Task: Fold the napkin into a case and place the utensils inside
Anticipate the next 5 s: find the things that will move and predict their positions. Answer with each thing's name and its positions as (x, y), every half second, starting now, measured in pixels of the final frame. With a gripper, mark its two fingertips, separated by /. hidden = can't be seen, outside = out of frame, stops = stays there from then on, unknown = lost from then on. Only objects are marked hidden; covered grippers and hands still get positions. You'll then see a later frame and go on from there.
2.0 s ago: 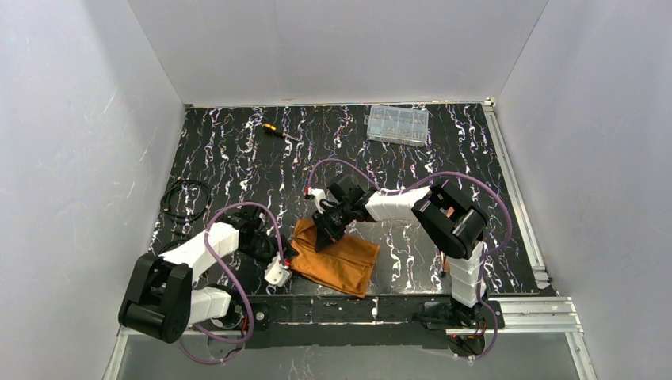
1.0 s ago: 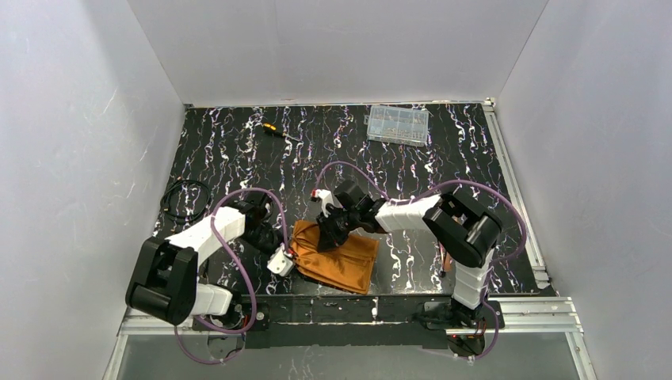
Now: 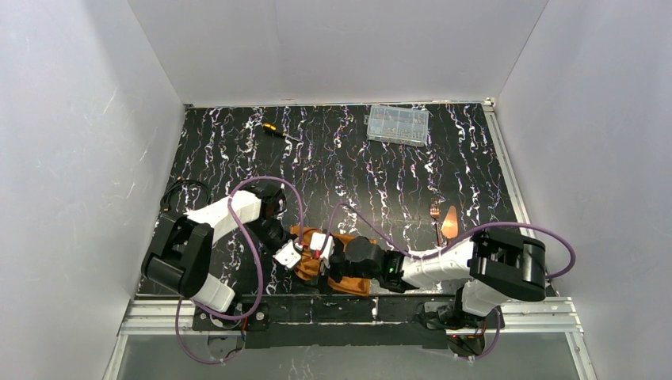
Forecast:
left gripper: (296, 253)/(301, 246) (297, 252)/(302, 245) (297, 252)/(302, 245) (297, 252)/(302, 245) (284, 248)/(290, 239) (290, 228)/(296, 221) (297, 232)/(303, 225) (300, 238)/(306, 231) stops
right gripper: (318, 277)/(323, 273) (316, 267)/(321, 263) (313, 257)/(319, 253) (309, 264)/(314, 258) (308, 268)/(313, 261) (307, 268)/(313, 262) (305, 272)/(312, 265) (303, 276)/(310, 270) (305, 276)/(311, 269) (312, 273)/(318, 268) (317, 264)/(323, 268)

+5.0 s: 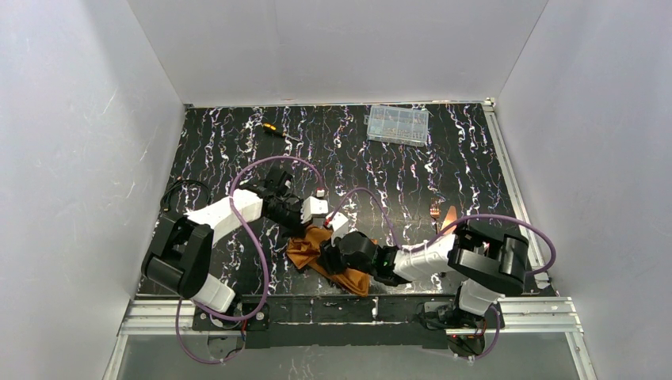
right gripper: (317, 263)/(323, 268) (318, 259)/(326, 264) (321, 255)/(329, 258) (320, 252)/(329, 255) (321, 255)/(329, 257) (321, 255)/(330, 257) (320, 254)/(328, 257) (319, 254)/(328, 256) (321, 255)/(329, 256) (321, 250)/(330, 250) (321, 245)/(329, 244)

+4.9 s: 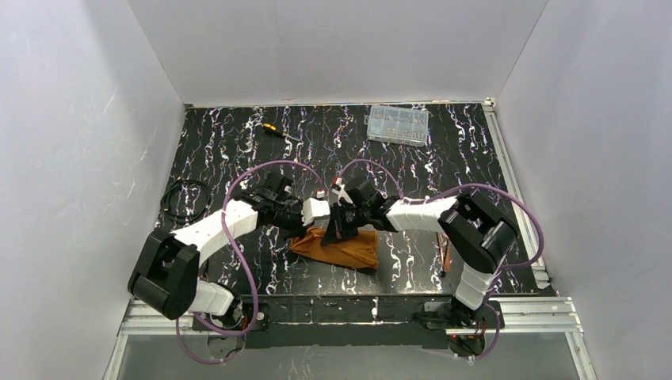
left gripper: (300, 236)/(307, 230) (300, 238)/(307, 232) (300, 239)/(307, 233) (300, 238)/(307, 232) (297, 241)/(305, 234) (295, 244)/(304, 237) stops
right gripper: (321, 245)/(330, 244) (317, 245)/(326, 244) (316, 246)/(325, 244) (324, 247)/(333, 245) (323, 246)/(332, 244) (322, 246)/(331, 244) (320, 247)/(328, 246) (312, 250)/(323, 248) (319, 234)/(329, 233) (328, 217)/(335, 220) (321, 229)/(328, 231)

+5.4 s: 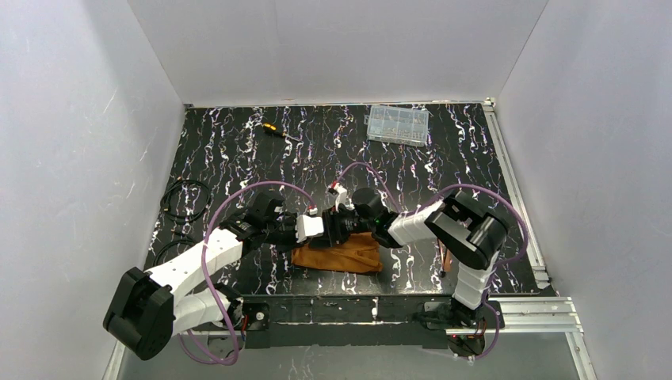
right gripper: (311, 246)/(319, 246) (308, 247)/(316, 247) (306, 248)/(314, 248) (305, 249)/(312, 249) (306, 252)/(314, 254) (311, 257)/(318, 259) (313, 258)/(320, 259) (309, 258)/(316, 260) (298, 258)/(303, 262) (291, 257)/(296, 261) (290, 254)/(295, 259)

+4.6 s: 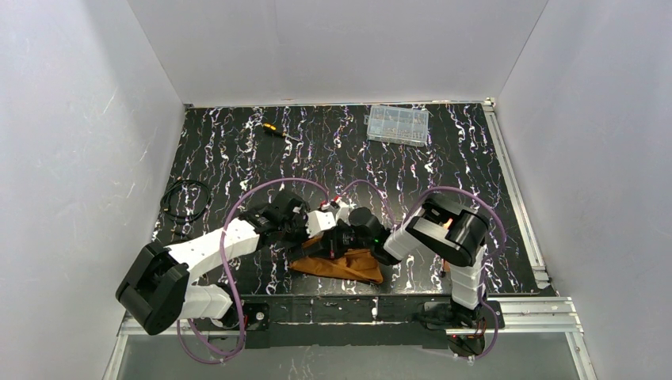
orange cloth napkin: (337, 261) (337, 261) (336, 261) (336, 258) (335, 255) (335, 252) stops
right gripper: (290, 256)/(295, 260) (290, 254)/(295, 258) (308, 253)/(316, 255) (310, 250)/(317, 252) (312, 246)/(319, 249) (313, 242)/(320, 246) (311, 232)/(319, 236) (318, 225)/(327, 228) (339, 235)/(349, 237) (349, 248)/(363, 255) (351, 251)/(375, 267)

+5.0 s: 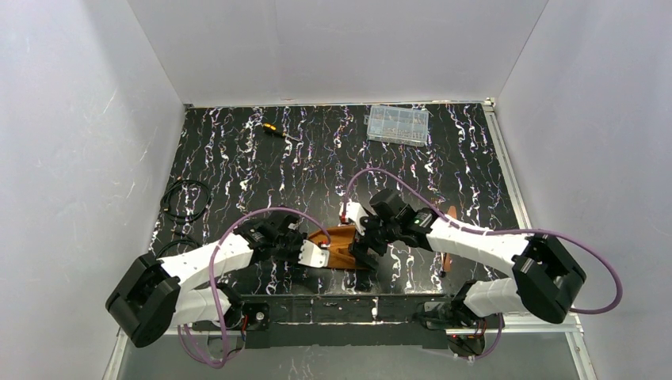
orange cloth napkin: (337, 249) (336, 251) (333, 249) (332, 246) (331, 244) (331, 243) (329, 243) (325, 245) stops
left gripper: (300, 260)/(308, 252) (300, 260)/(308, 252) (300, 260)/(307, 252) (296, 260)/(302, 251) (296, 260)/(302, 251) (296, 261)/(302, 252) (294, 261)/(306, 234) (302, 261)/(316, 225) (316, 261)/(328, 225) (325, 254)/(335, 225) (323, 253)/(332, 230)
right gripper: (351, 251)/(375, 267) (348, 261)/(377, 274) (349, 253)/(366, 259) (350, 251)/(358, 250) (348, 249)/(355, 247) (347, 246)/(354, 244) (346, 244)/(354, 242) (346, 243)/(354, 241) (347, 241)/(355, 238) (350, 231)/(359, 230) (349, 223)/(360, 222)

